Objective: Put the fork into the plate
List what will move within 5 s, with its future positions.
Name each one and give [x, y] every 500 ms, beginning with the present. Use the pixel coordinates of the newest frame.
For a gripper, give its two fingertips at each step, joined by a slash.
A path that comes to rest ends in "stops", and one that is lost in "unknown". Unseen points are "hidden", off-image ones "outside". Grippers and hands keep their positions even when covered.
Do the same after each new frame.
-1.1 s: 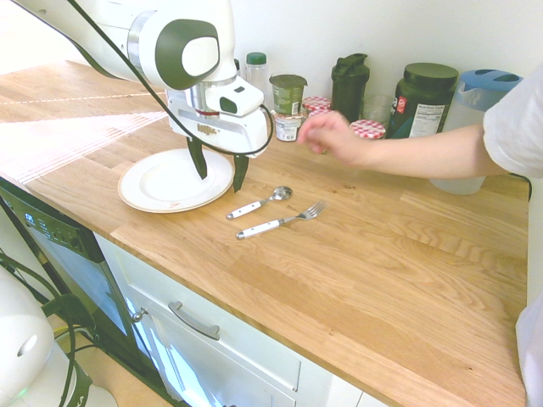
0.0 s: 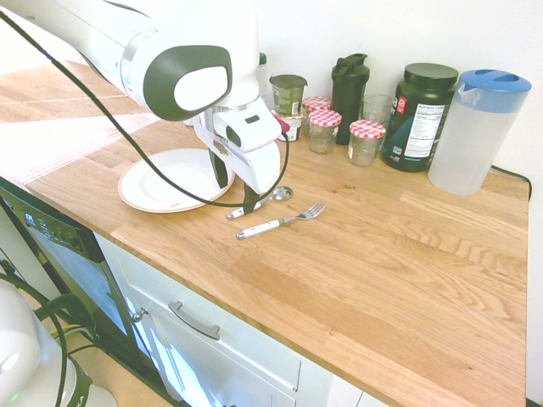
white-handled fork: [281, 221] [281, 221] [281, 221] [281, 221] [281, 221] [281, 221] [282, 222] [282, 219] [268, 200] [229, 161] [217, 165]
gripper: [249, 209]/[225, 185] [260, 223]/[241, 194] [276, 230]/[258, 201] [279, 239]/[261, 211] [277, 237]/[261, 212] [273, 232]/[263, 218] [273, 227]/[269, 222] [271, 225]/[270, 222] [256, 204]/[255, 202] [217, 161]/[215, 159] [196, 152]/[195, 151]

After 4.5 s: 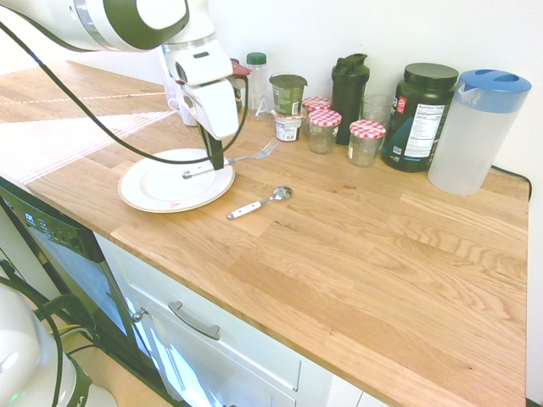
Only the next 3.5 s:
white-handled fork: [230, 161] [218, 165] [206, 168] [202, 172] [188, 171] stops
gripper: [220, 163]/[218, 161] [197, 151]/[196, 150] [190, 168]/[189, 167] [194, 175]/[192, 174] [181, 174]/[180, 173] [175, 175]/[173, 175] [174, 179]/[173, 178] [177, 180]/[165, 176]

